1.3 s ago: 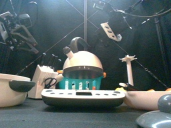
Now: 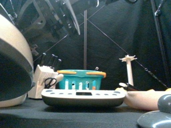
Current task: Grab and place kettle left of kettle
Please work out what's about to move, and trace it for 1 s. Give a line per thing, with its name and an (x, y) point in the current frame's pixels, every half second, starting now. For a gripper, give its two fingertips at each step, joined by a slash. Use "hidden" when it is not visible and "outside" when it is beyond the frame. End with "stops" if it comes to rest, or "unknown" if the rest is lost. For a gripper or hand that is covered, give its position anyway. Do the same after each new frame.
cream toy kettle with gray handle: (8, 60) (13, 67) (12, 73)
right gripper: (13, 33)/(8, 28) (25, 55)/(20, 49) (8, 56)/(5, 50)

